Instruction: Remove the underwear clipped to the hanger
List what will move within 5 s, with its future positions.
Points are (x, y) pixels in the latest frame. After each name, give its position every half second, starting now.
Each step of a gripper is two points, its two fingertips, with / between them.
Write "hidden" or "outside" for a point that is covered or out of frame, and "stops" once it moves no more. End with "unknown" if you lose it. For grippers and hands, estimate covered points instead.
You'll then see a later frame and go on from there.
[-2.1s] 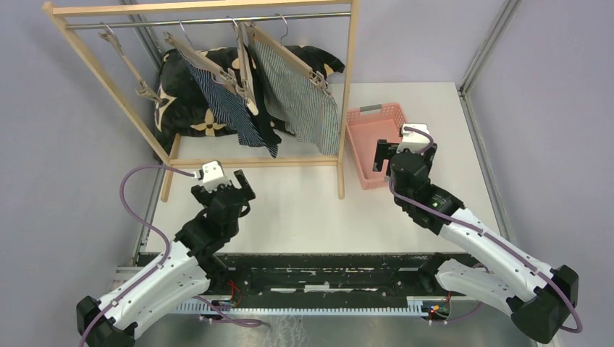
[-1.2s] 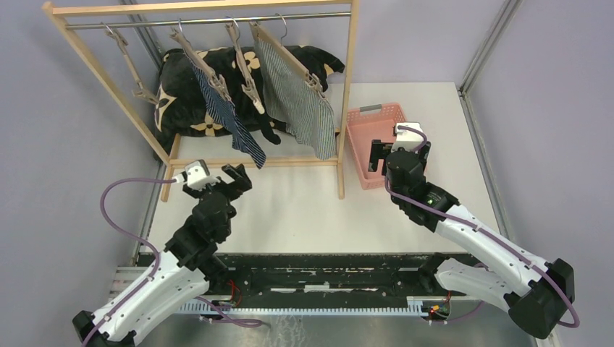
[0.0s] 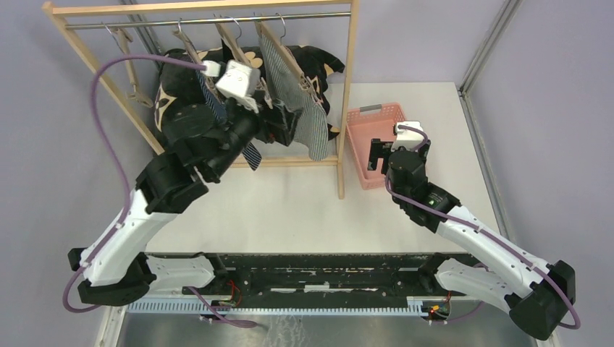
navy striped underwear: (226, 117) (219, 123) (219, 122) (218, 119) (221, 117) (218, 114) (214, 101) (218, 78) (215, 70) (212, 69) (208, 90)
wooden clip hanger: (199, 63) (195, 61) (195, 60) (195, 57) (197, 57) (195, 57) (194, 56) (200, 53) (196, 51) (190, 58) (189, 78)
robot's left gripper: (266, 92)/(301, 106) (163, 81)/(206, 75) (186, 46)/(231, 43) (186, 45)/(222, 45) (193, 59)/(221, 56) (191, 69)/(213, 66) (192, 69)/(206, 66) (200, 68)/(203, 67) (197, 70)/(200, 70) (193, 77)/(196, 76) (193, 103)/(195, 102)
robot's right gripper: (375, 148)/(407, 148) (369, 149)/(400, 148) (366, 150)/(396, 147) (363, 152)/(393, 148) (362, 151)/(392, 147) (361, 152)/(392, 148) (362, 152)/(392, 148) (362, 153)/(392, 149) (362, 153)/(392, 149) stops

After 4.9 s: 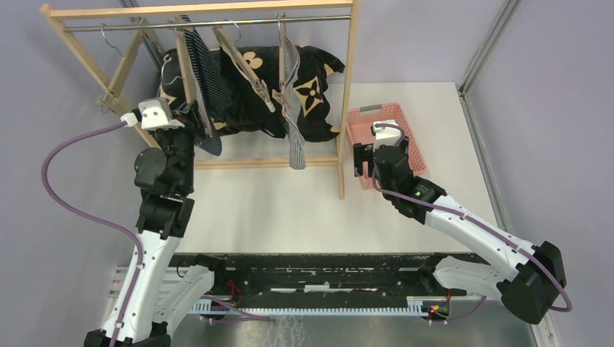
navy striped underwear: (206, 88) (227, 110) (245, 139) (265, 179) (311, 208) (318, 206) (325, 216) (330, 231) (332, 244) stops
wooden clip hanger: (187, 75) (204, 105) (226, 132) (249, 181) (272, 201) (278, 202) (281, 200) (273, 190) (245, 164) (212, 162) (201, 167)
black underwear with cream waistband: (254, 91) (254, 91) (254, 91) (256, 91) (257, 91) (257, 92) (253, 92) (248, 92) (249, 92) (235, 87) (227, 89)
wooden clip hanger: (244, 66) (244, 66) (244, 66) (246, 65) (245, 65) (245, 65) (241, 65) (238, 65) (241, 65) (224, 64) (217, 65)
robot's left gripper: (191, 100)/(194, 100) (205, 128)/(208, 128) (223, 151)/(225, 151) (241, 191)/(243, 192) (255, 215)/(256, 217) (260, 213)/(261, 215) (263, 209)/(263, 211) (263, 203)/(264, 205) (236, 178)/(238, 179) (206, 176)/(208, 176) (197, 181)/(200, 181)
robot's right gripper: (359, 156)/(388, 151) (354, 158)/(383, 152) (336, 144)/(365, 136) (330, 147)/(357, 136) (324, 156)/(348, 140) (334, 174)/(349, 146) (319, 180)/(324, 161) (323, 169)/(325, 161) (328, 166)/(344, 156) (331, 224)/(346, 213) (334, 237)/(334, 237)

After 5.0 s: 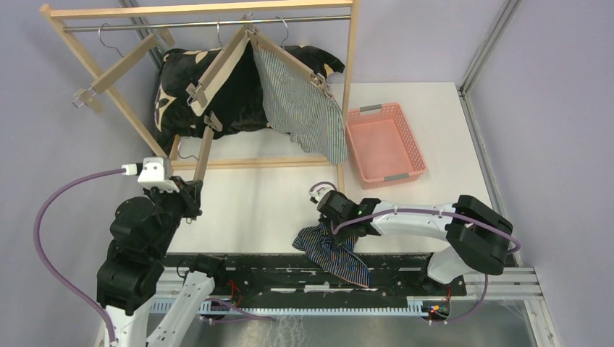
navy striped underwear: (332, 245) (344, 212) (367, 191) (388, 154) (402, 133) (400, 129) (394, 133) (388, 143) (382, 150) (378, 154) (379, 155)
wooden clip hanger: (201, 167) (182, 171) (167, 160) (161, 156) (156, 122) (170, 93) (182, 74) (180, 68) (171, 67) (165, 64) (159, 61)
black underwear with cream waistband: (227, 89) (212, 99) (210, 96) (216, 94) stops
wooden clip hanger: (218, 65) (205, 67) (198, 64) (201, 65) (204, 65) stops
robot's left gripper: (198, 180)/(200, 180) (178, 192)/(181, 191) (168, 180)/(170, 180) (175, 188)/(178, 188) (149, 149)/(152, 149) (174, 127)/(177, 126) (181, 84)/(184, 84) (179, 79)/(182, 79) (168, 87)/(171, 86) (169, 80)/(172, 79) (159, 74)/(162, 74)
robot's right gripper: (334, 237)/(334, 237) (343, 210)/(343, 210) (378, 173)/(378, 173) (405, 133)/(405, 133) (415, 110)/(415, 110) (418, 93)/(418, 93) (415, 99)/(415, 99) (395, 114)/(395, 114) (388, 127)/(388, 127) (375, 138)/(394, 136) (375, 136)/(400, 134)

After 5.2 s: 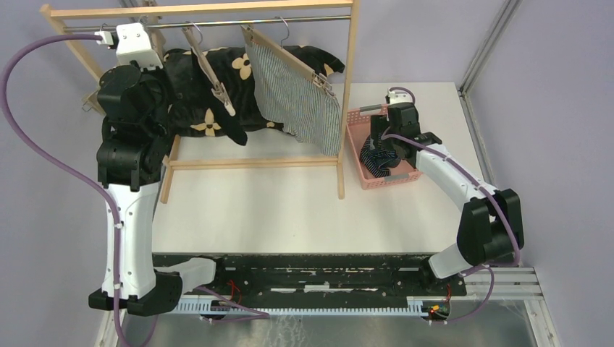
wooden clip hanger: (156, 59) (163, 59) (168, 60) stops
black underwear with cream waistband: (220, 94) (224, 92) (224, 92) (223, 93) (220, 92) (216, 94) (217, 93) (221, 89) (217, 79) (216, 78) (221, 108)
wooden clip hanger: (207, 67) (208, 67) (209, 67) (209, 67) (205, 66) (202, 65) (202, 63) (204, 59) (199, 56) (196, 60) (206, 91)
robot's left gripper: (159, 70)/(162, 70) (164, 73)/(167, 73) (169, 72)/(172, 72) (145, 73)/(164, 70) (134, 62)/(156, 58) (161, 42)/(176, 42) (194, 57)/(204, 58) (199, 69)/(208, 70) (202, 70)/(203, 70) (194, 62)/(195, 62) (207, 96)/(208, 96)

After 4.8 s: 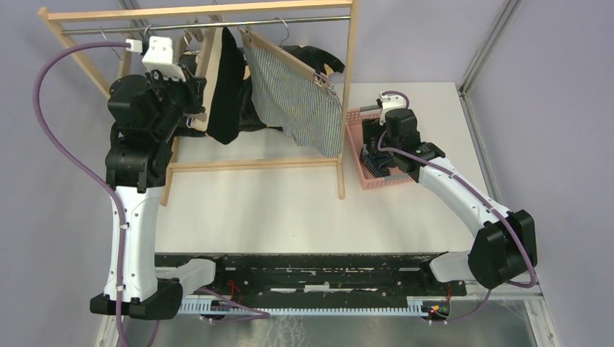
black underwear with cream waistband: (220, 86) (224, 137) (260, 198) (280, 201) (285, 202) (285, 204) (287, 210) (290, 215) (291, 213) (292, 216) (264, 239)
wooden clip hanger: (201, 67) (211, 121) (250, 174) (271, 180) (278, 184) (278, 185) (278, 193) (280, 197) (280, 196) (281, 194) (280, 184)
robot's left gripper: (202, 78)/(203, 78) (210, 133)/(210, 133) (244, 185)/(245, 185) (265, 194)/(266, 194) (268, 199)/(268, 199) (267, 199)/(267, 199) (267, 207)/(268, 207) (268, 210)/(269, 210) (269, 207)/(269, 208) (270, 203)/(270, 203) (270, 200)/(270, 200)
robot's right gripper: (366, 141)/(391, 137) (361, 142)/(386, 138) (334, 162)/(347, 149) (335, 186)/(335, 162) (327, 188)/(326, 166) (326, 180)/(325, 157) (335, 180)/(337, 153) (328, 175)/(330, 150) (322, 173)/(321, 148) (316, 170)/(315, 159) (314, 171)/(314, 153)

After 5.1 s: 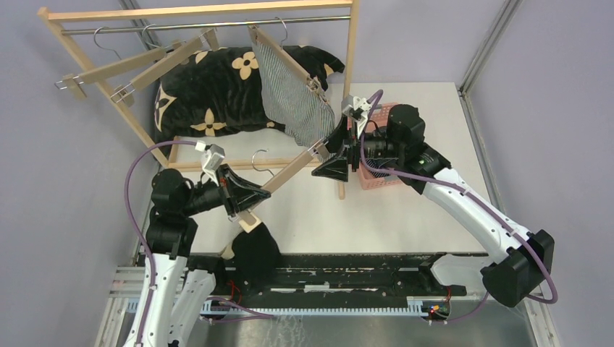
black underwear with cream waistband: (252, 248) (269, 217) (273, 219) (278, 218) (285, 214) (289, 205) (288, 208) stops
wooden clip hanger: (280, 179) (282, 160) (281, 155) (280, 153) (281, 153) (289, 152) stops
robot's left gripper: (270, 191)/(270, 192) (269, 174)/(269, 175) (270, 173)/(270, 173) (270, 166)/(270, 167) (264, 163)/(273, 175) (262, 166)/(270, 174) (266, 168)/(267, 170) (260, 157)/(271, 174) (265, 161)/(273, 175) stops
robot's right gripper: (313, 171)/(314, 151) (298, 161)/(300, 143) (286, 151)/(287, 137) (281, 140)/(281, 136) (282, 143)/(283, 140) (295, 138)/(296, 134) (295, 135)/(296, 132) (293, 137)/(294, 135) stops

